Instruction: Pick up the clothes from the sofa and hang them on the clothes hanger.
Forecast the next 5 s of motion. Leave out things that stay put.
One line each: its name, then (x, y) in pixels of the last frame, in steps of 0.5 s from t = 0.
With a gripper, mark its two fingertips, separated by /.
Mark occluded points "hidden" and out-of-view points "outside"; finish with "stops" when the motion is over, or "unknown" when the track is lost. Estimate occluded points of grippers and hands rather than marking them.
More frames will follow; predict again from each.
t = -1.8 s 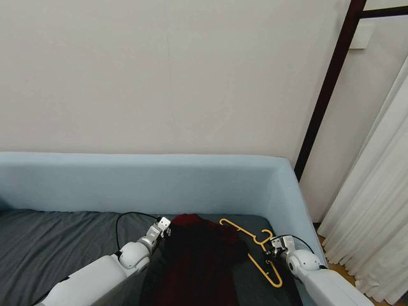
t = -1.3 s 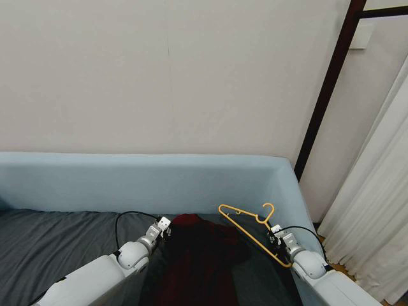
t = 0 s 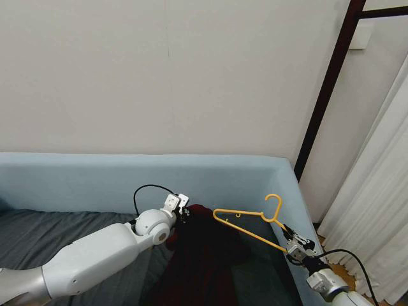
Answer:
yellow clothes hanger: (258, 225) (247, 235) (245, 235) (243, 229) (241, 224) (243, 215) (239, 207) (231, 203) stops
dark red shirt: (199, 259) (200, 258) (200, 258) (201, 256) (203, 255) (203, 253) (203, 251) stops
robot's left gripper: (179, 212)/(180, 212) (188, 209)/(188, 209) (196, 206)/(196, 206) (197, 206)/(198, 206) (204, 210)/(204, 210) (216, 205)/(216, 205) (223, 202)/(223, 202) (228, 201)/(228, 201) (232, 194)/(232, 194) (227, 194)/(235, 197) (212, 193)/(233, 203)
robot's right gripper: (284, 216)/(283, 217) (284, 229)/(283, 230) (271, 238)/(271, 239) (267, 240)/(266, 241) (265, 237)/(264, 238) (257, 224)/(256, 225) (259, 216)/(258, 217) (257, 206)/(257, 207) (245, 201)/(245, 202) stops

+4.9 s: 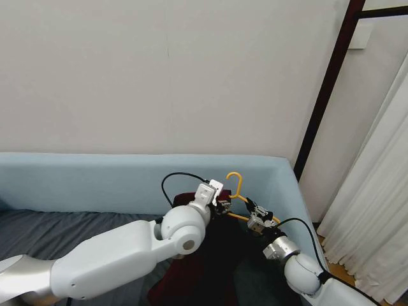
yellow clothes hanger: (231, 203) (231, 203) (231, 202) (231, 201) (230, 200) (229, 201) (227, 199) (225, 199) (223, 200) (216, 202) (206, 203)
robot's left gripper: (216, 193)/(234, 201) (193, 172)/(214, 187) (200, 159)/(211, 176) (208, 166)/(210, 184) (212, 179)/(211, 197) (212, 191)/(208, 208) (215, 195)/(213, 205) (214, 202)/(214, 203) (212, 204)/(212, 204) (207, 205)/(207, 205) (197, 204)/(197, 204)
robot's right gripper: (246, 199)/(245, 200) (248, 201)/(247, 202) (249, 199)/(248, 200) (250, 199)/(249, 199) (246, 198)/(246, 199) (246, 196)/(245, 197) (245, 196)/(244, 196) (243, 195)/(243, 195) (242, 195)/(241, 197) (250, 196)/(239, 208) (270, 210)/(248, 224)

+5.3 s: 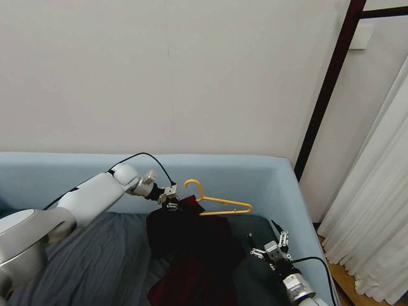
yellow clothes hanger: (200, 204) (199, 204) (199, 205) (198, 206) (198, 208) (196, 208) (195, 208) (193, 202) (192, 193) (190, 188) (190, 187)
dark red shirt: (195, 253) (195, 253) (195, 253) (194, 254) (193, 254) (193, 254) (192, 254) (193, 250) (195, 244) (197, 238) (199, 233)
robot's left gripper: (188, 210)/(188, 210) (188, 211)/(188, 211) (187, 212)/(187, 213) (187, 212)/(187, 212) (186, 215)/(186, 215) (187, 216)/(187, 216) (184, 215)/(184, 215) (181, 215)/(181, 215) (179, 203)/(179, 203) (175, 192)/(175, 192) (176, 195)/(176, 195)
robot's right gripper: (272, 222)/(250, 234) (249, 234)/(235, 250) (245, 236)/(234, 251) (247, 231)/(238, 245) (237, 227)/(231, 241) (232, 230)/(230, 235) (231, 235)/(231, 235) (240, 219)/(240, 219) (246, 195)/(246, 195) (262, 172)/(262, 172) (269, 161)/(269, 161)

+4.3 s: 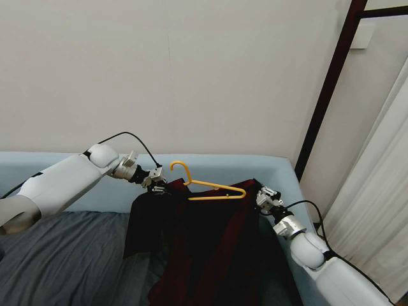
yellow clothes hanger: (191, 188) (190, 187) (189, 186) (200, 185) (213, 175) (229, 171) (238, 158) (235, 148) (225, 152) (216, 160) (215, 176)
dark red shirt: (196, 240) (199, 235) (201, 229) (203, 228) (215, 226) (223, 223) (235, 217) (237, 208) (226, 210) (218, 213) (217, 222)
robot's left gripper: (178, 195)/(178, 195) (176, 194)/(176, 194) (177, 190)/(177, 190) (185, 188)/(185, 188) (199, 178)/(199, 178) (213, 171)/(213, 171) (220, 161)/(220, 161) (219, 151)/(219, 151) (209, 152)/(209, 152) (200, 154)/(200, 155) (196, 176)/(196, 176)
robot's right gripper: (253, 182)/(253, 182) (267, 164)/(267, 164) (268, 157)/(268, 158) (263, 157)/(263, 157) (260, 157)/(259, 157) (258, 150)/(257, 150) (244, 174)/(244, 174) (232, 197)/(232, 197) (225, 209)/(219, 215) (244, 218)/(227, 236) (277, 196)/(254, 216)

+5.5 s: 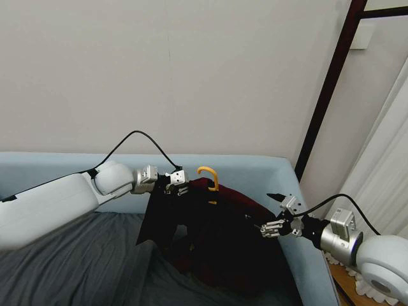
yellow clothes hanger: (214, 193) (215, 205) (214, 214) (215, 219) (215, 221) (217, 213) (221, 199) (225, 188) (228, 189) (231, 190) (234, 191)
dark red shirt: (217, 231) (217, 239) (217, 244) (217, 246) (217, 248) (220, 244) (226, 238) (231, 232) (233, 232) (235, 233) (238, 233)
robot's left gripper: (200, 186)/(200, 186) (202, 196)/(202, 196) (202, 205)/(202, 205) (201, 209)/(201, 209) (203, 211)/(203, 211) (201, 202)/(201, 206) (185, 185)/(187, 205) (176, 180)/(186, 209) (177, 159)/(197, 178) (192, 171)/(210, 186) (201, 171)/(216, 183)
robot's right gripper: (268, 196)/(249, 216) (258, 204)/(242, 225) (242, 211)/(228, 233) (233, 222)/(227, 233) (232, 225)/(231, 227) (234, 220)/(233, 222) (245, 210)/(244, 212) (242, 190)/(240, 191) (247, 192)/(245, 193) (247, 193)/(246, 195) (251, 194)/(249, 196)

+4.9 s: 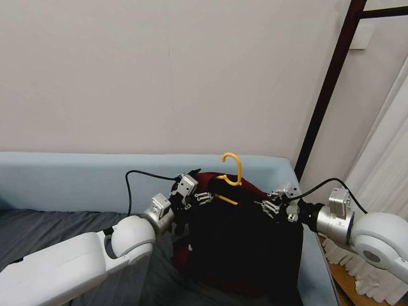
yellow clothes hanger: (233, 191) (236, 191) (238, 189) (235, 187) (240, 182) (249, 171) (264, 151) (291, 131) (337, 107) (382, 83) (405, 78)
dark red shirt: (238, 233) (240, 233) (241, 231) (238, 229) (241, 226) (246, 219) (256, 205) (277, 191) (311, 175) (345, 160) (360, 159)
robot's left gripper: (199, 171)/(216, 184) (208, 174)/(215, 179) (217, 171)/(217, 171) (229, 173)/(229, 173) (223, 181)/(226, 183) (213, 178)/(229, 192) (174, 199)/(201, 211) (155, 230)/(181, 236) (145, 239)/(174, 246) (141, 252)/(171, 255) (141, 253)/(171, 255)
robot's right gripper: (251, 194)/(249, 196) (254, 194)/(252, 196) (255, 192)/(253, 194) (251, 191)/(250, 192) (255, 186)/(253, 188) (262, 177)/(260, 178) (277, 155)/(275, 156) (303, 133)/(300, 134) (347, 107)/(343, 107) (403, 84)/(398, 85) outside

